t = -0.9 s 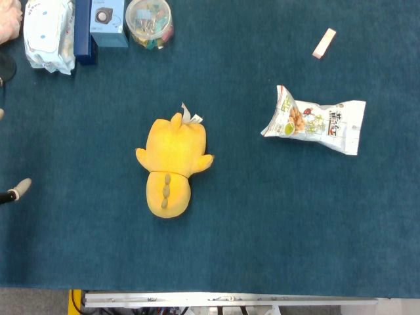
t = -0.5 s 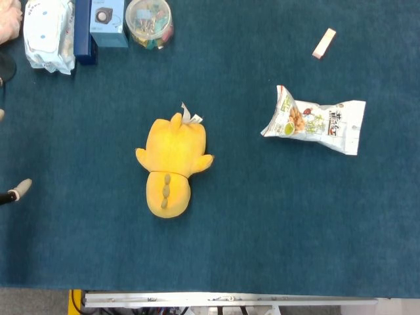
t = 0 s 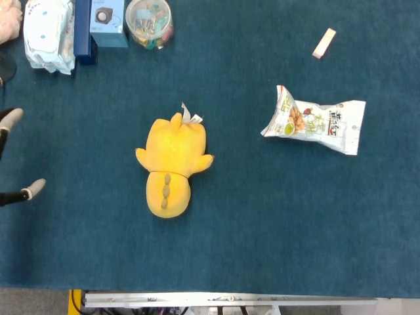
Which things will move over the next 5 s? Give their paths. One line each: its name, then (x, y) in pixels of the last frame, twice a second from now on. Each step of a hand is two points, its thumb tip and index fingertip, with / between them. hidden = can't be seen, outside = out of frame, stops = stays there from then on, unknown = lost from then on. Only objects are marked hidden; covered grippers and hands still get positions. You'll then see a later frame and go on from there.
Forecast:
five-fingered robot hand: (44, 181)/(21, 112) (86, 175)/(81, 105) (142, 166)/(144, 105) (180, 152)/(185, 100) (203, 156)/(209, 106) (206, 156)/(208, 109) (205, 149)/(206, 103) (210, 147)/(210, 101) (214, 142)/(212, 97) (211, 138)/(208, 92) (214, 140)/(211, 95)

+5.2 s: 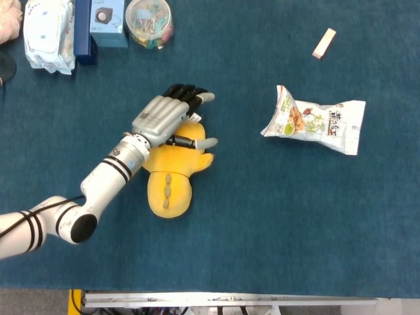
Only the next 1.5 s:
five-fingered robot hand: (217, 141)/(213, 96) (198, 131)/(192, 88) (145, 135)/(131, 72) (64, 150)/(45, 87)

